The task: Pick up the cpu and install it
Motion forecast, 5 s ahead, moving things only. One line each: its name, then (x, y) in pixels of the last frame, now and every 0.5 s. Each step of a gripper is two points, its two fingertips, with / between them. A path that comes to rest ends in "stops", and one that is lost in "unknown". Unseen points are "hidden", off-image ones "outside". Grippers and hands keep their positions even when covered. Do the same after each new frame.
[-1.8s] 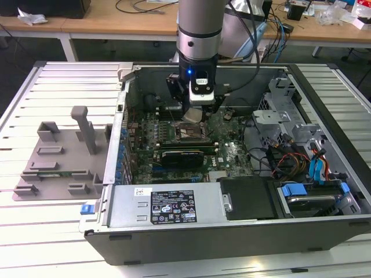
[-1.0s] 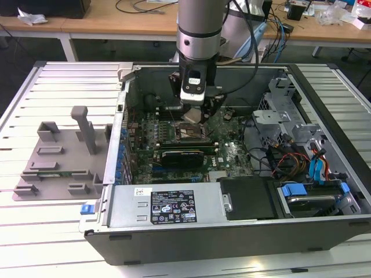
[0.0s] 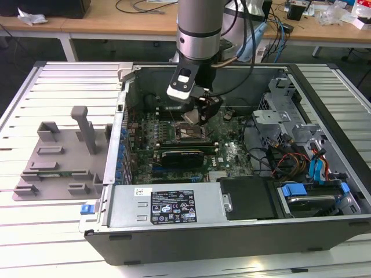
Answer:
square silver CPU: (193, 117) (193, 117) (193, 118) (193, 118) (193, 119) (193, 120) (193, 121) (192, 122) (192, 123) stops
gripper: (202, 124)/(191, 114) (201, 125)/(192, 114) (200, 126)/(193, 114) (198, 127)/(194, 114) (197, 128)/(195, 115) (197, 129)/(194, 117) (196, 130)/(194, 117) (196, 131)/(193, 118) (196, 131)/(193, 119) (195, 132)/(193, 120) (195, 134)/(192, 122)

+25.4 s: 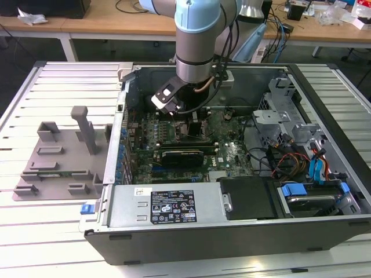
gripper: (192, 138)/(190, 125) (192, 134)/(190, 120) (193, 130)/(190, 118) (192, 126)/(191, 124) (191, 127)/(191, 126) (191, 129)/(191, 129) (193, 129)/(193, 129) (192, 131)/(192, 130) (192, 131)/(192, 131) (192, 130)/(192, 130) (192, 124)/(192, 124)

